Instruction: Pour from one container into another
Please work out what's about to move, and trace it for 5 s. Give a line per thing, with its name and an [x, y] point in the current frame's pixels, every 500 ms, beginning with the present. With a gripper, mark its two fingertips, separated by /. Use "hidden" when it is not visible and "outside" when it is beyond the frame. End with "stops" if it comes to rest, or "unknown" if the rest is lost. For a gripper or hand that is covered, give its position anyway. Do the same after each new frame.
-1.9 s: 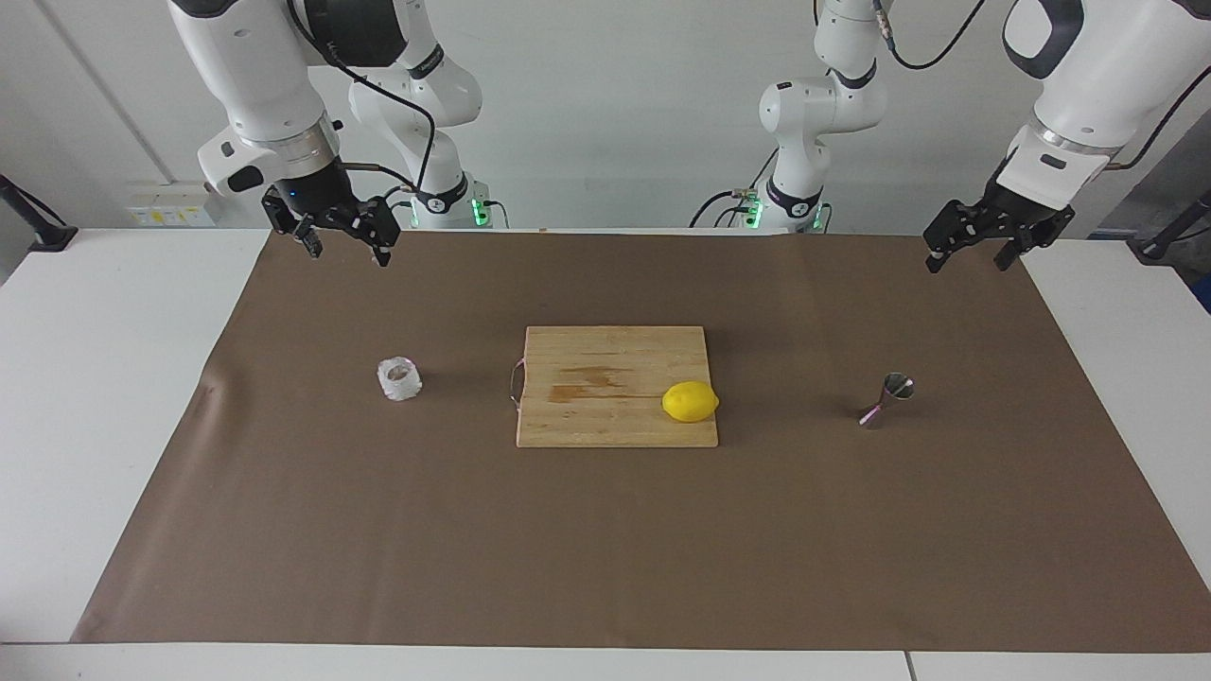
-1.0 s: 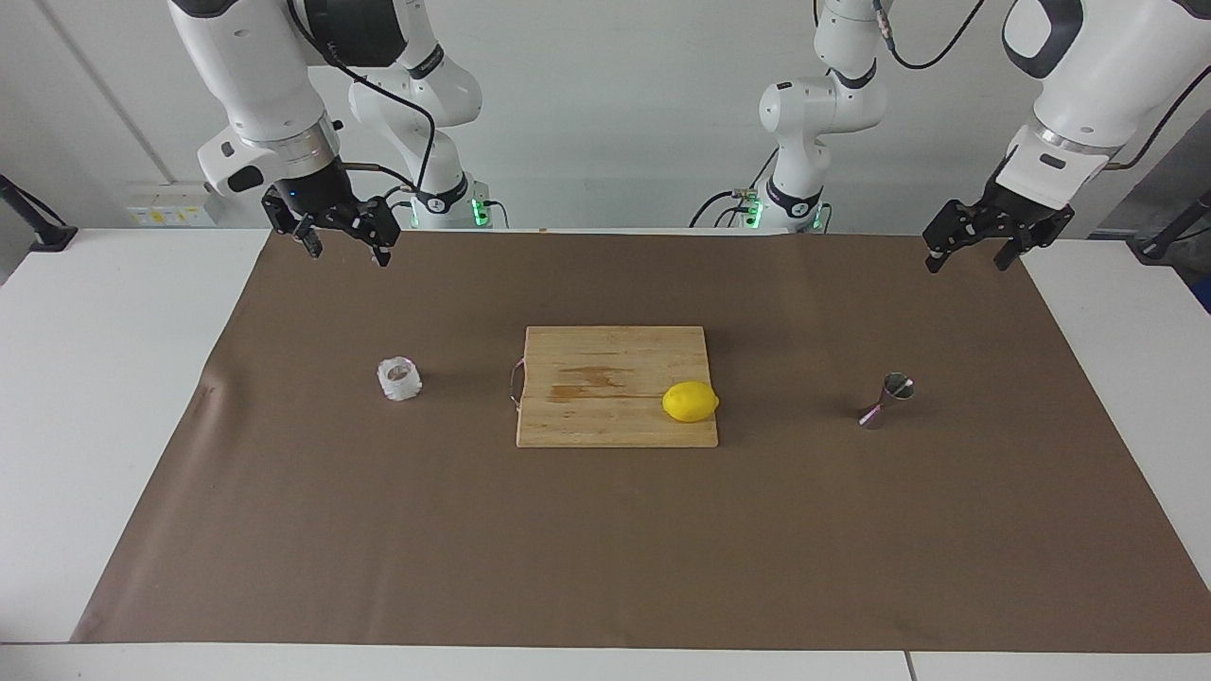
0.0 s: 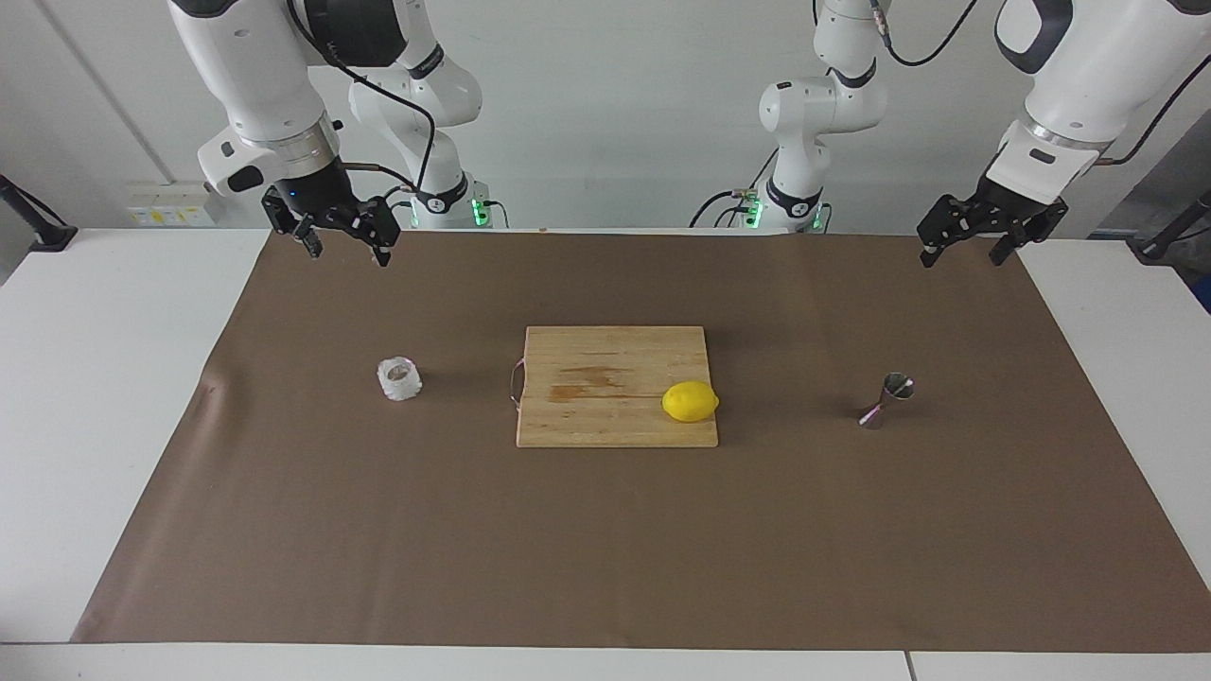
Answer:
robot's left gripper: [932, 261]/[996, 259] [928, 280]/[975, 276] [903, 331]/[919, 305] [891, 346]/[898, 306] [893, 366]/[890, 323] [921, 399]/[906, 352] [920, 406]/[905, 358] [913, 407]/[899, 359] [905, 408]/[892, 360] stops

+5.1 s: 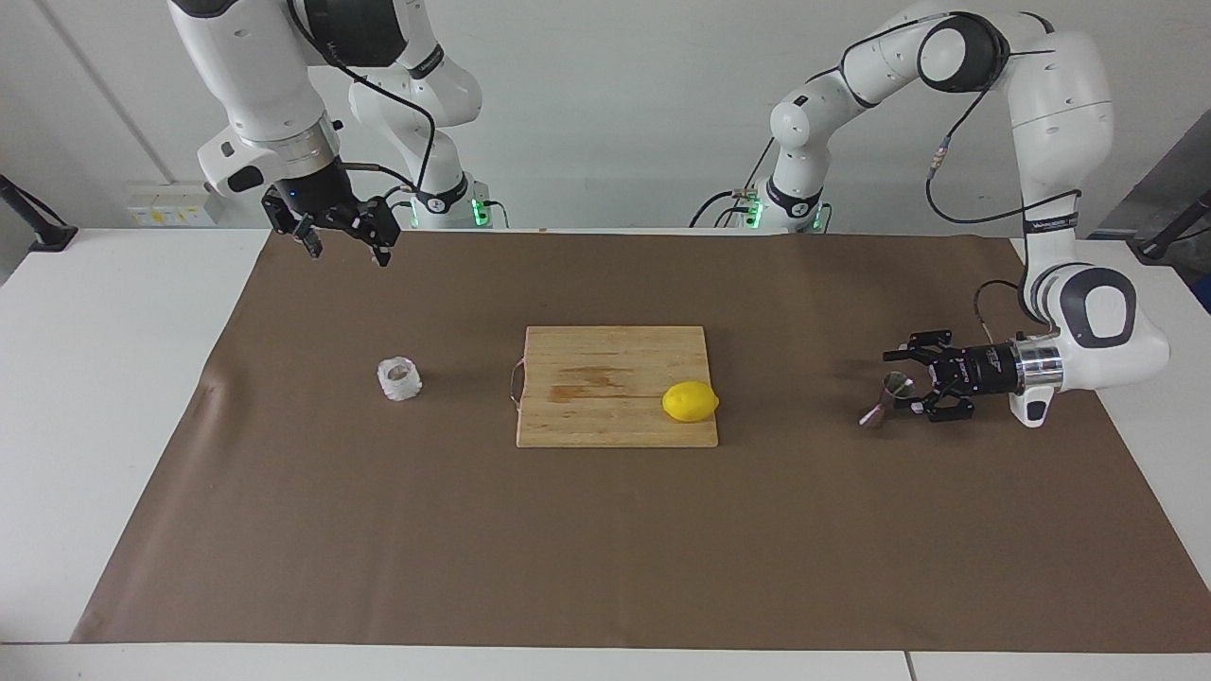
metal jigger: [885, 399] [885, 399] [882, 397] [872, 397] [863, 395] [798, 373] [678, 382] [615, 382] [582, 381] stops
robot's left gripper: [897, 405]/[887, 361] [895, 403]/[886, 363] [890, 398]/[884, 372] [881, 398]/[875, 372] [839, 379]/[834, 352] [761, 373]/[760, 345] [652, 385]/[650, 356] [585, 384]/[581, 355] [572, 385]/[567, 358] [578, 394]/[571, 368] [577, 393]/[571, 368]

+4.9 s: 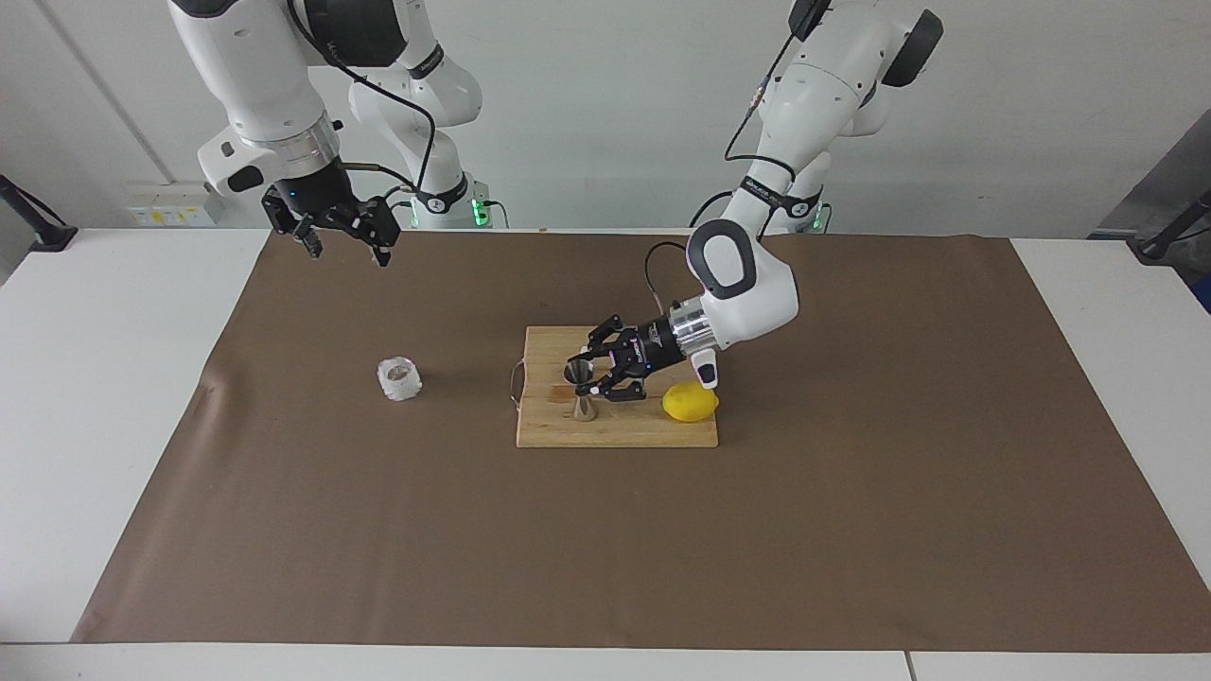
robot's left gripper: [577, 393]/[571, 367] [579, 395]/[573, 370] [590, 405]/[577, 360] [602, 411]/[590, 363] [646, 425]/[640, 382] [700, 434]/[709, 404] [747, 426]/[770, 407] [767, 400]/[804, 392] [794, 379]/[843, 381] [823, 328]/[882, 329] [854, 279]/[914, 277]
robot's right gripper: [320, 253]/[384, 261] [320, 253]/[384, 261] [320, 253]/[384, 261] [320, 253]/[384, 261] [320, 253]/[384, 261] [320, 253]/[383, 261] [321, 266]/[385, 269] [323, 308]/[386, 292] [339, 346]/[387, 311] [360, 384]/[391, 341] [374, 394]/[394, 349]

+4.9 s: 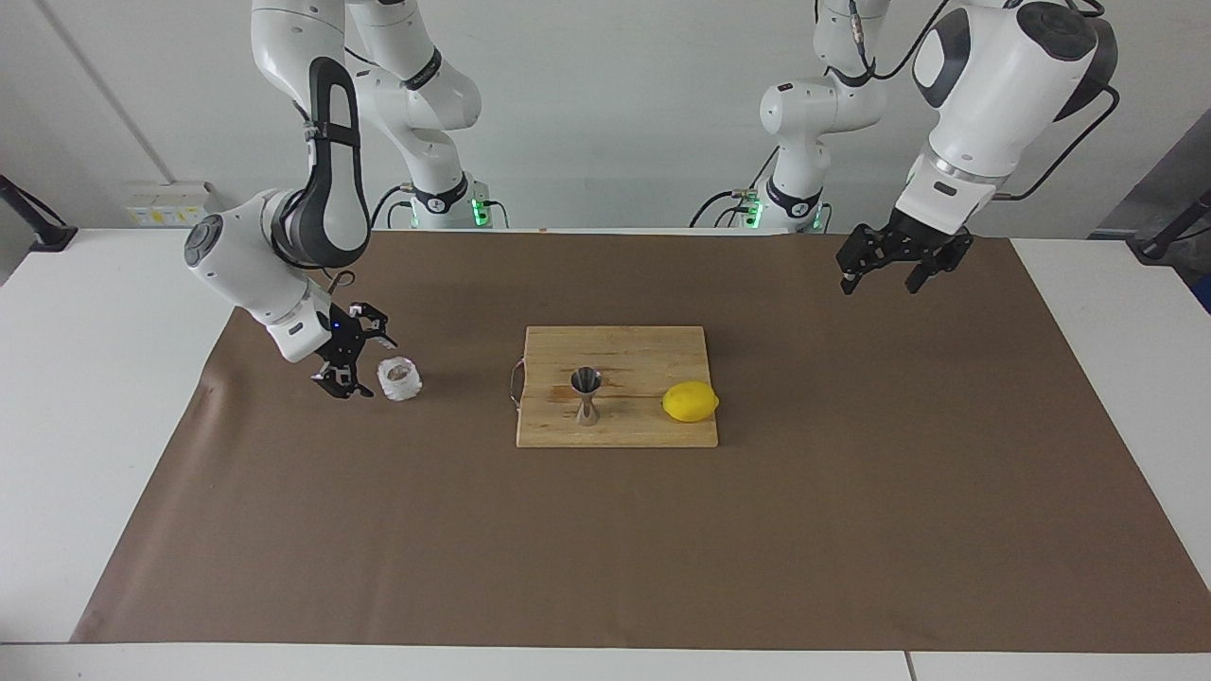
small white translucent cup: [399, 378] [399, 378] [399, 378] [411, 380] [416, 388] [413, 393] [406, 398] [384, 405] stops
robot's left gripper: [850, 290]/[909, 288] [886, 271]/[945, 268] [898, 271]/[957, 269] [901, 272]/[961, 268] [898, 267]/[959, 264] [898, 256]/[960, 253] stops
robot's right gripper: [369, 394]/[391, 349] [382, 392]/[398, 348] [393, 387]/[402, 365] [402, 378]/[402, 378] [399, 389]/[409, 367] [402, 404]/[420, 361] [394, 411]/[412, 368] [362, 412]/[386, 370] [325, 407]/[352, 367] [343, 408]/[362, 367] [360, 417]/[376, 374]

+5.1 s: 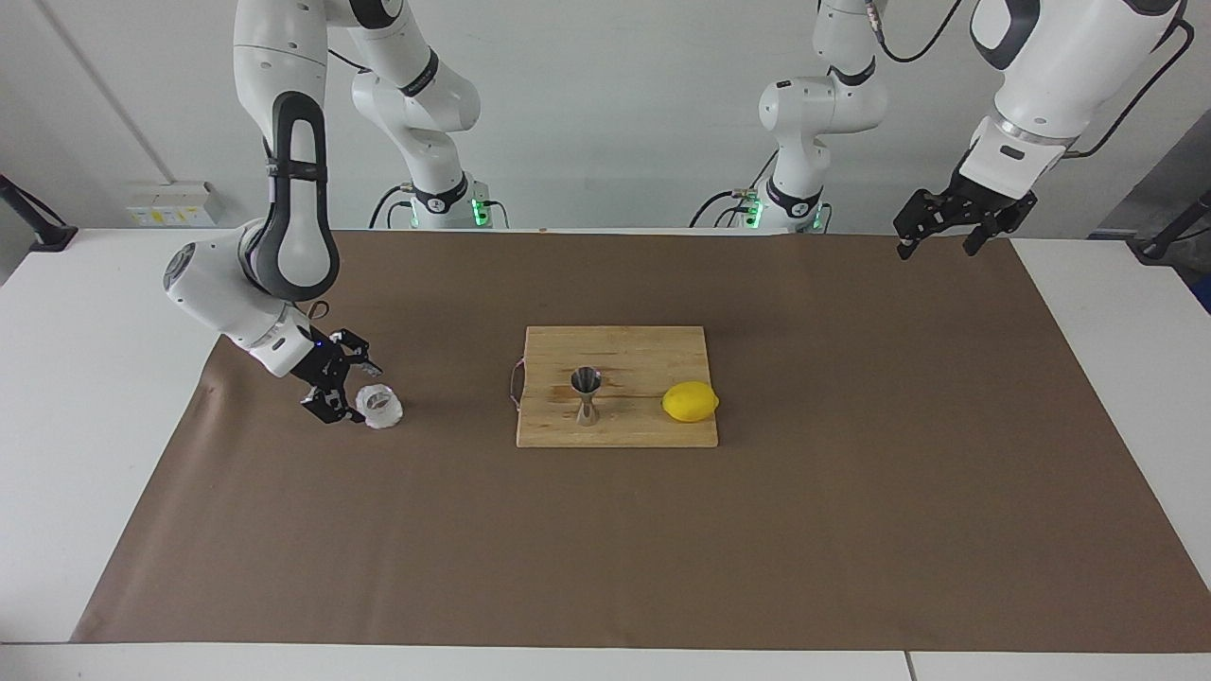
small white translucent cup: [378, 407] [378, 407] [380, 407] [384, 405] [425, 389] [454, 380] [500, 374] [550, 374] [557, 380] stops
robot's right gripper: [363, 419]/[378, 376] [371, 426]/[386, 383] [381, 424]/[391, 393] [383, 424]/[392, 401] [421, 408]/[433, 383] [465, 397]/[479, 372] [517, 385]/[530, 362] [540, 394]/[547, 372] [549, 396]/[551, 376] [553, 400]/[550, 381] [552, 403]/[546, 385]

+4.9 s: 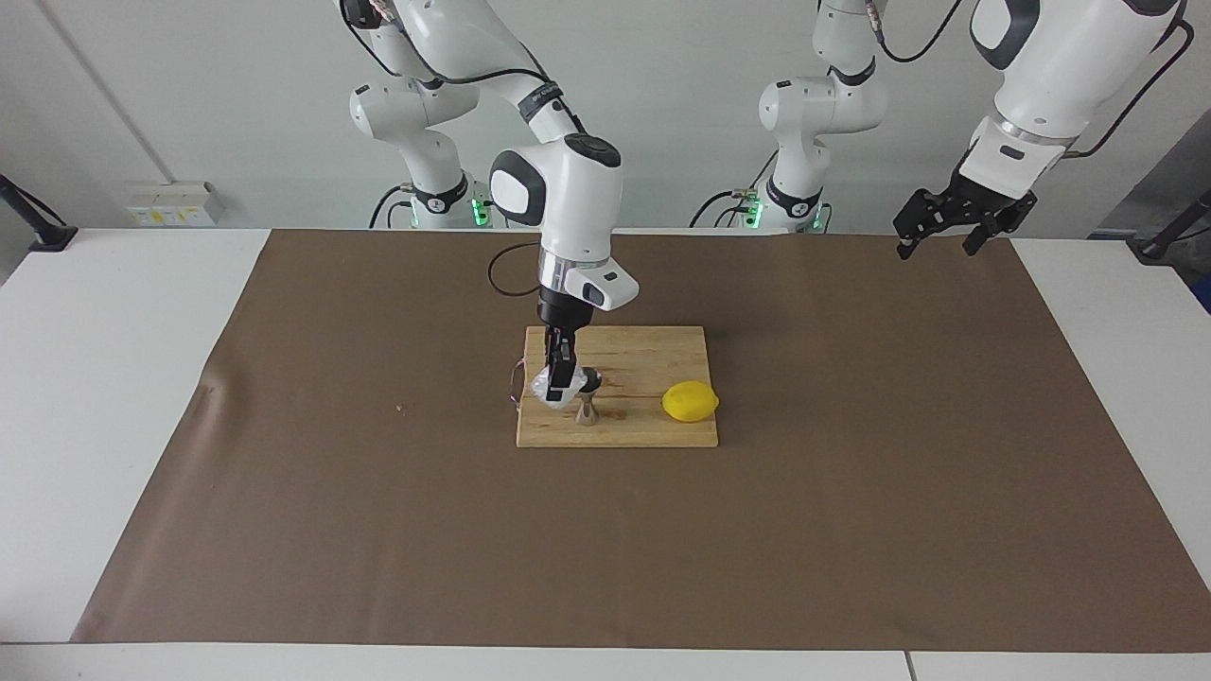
small white translucent cup: [558, 384] [560, 384] [562, 382] [560, 384] [558, 384] [558, 382] [509, 393] [451, 402] [425, 396] [407, 392] [399, 392]
robot's right gripper: [552, 403]/[546, 384] [560, 400]/[552, 383] [562, 399]/[552, 382] [560, 399]/[550, 382] [555, 398]/[549, 380] [545, 398]/[545, 378] [497, 413]/[503, 390] [433, 422]/[443, 397] [411, 412]/[423, 388] [397, 407]/[408, 382] [376, 416]/[400, 371]

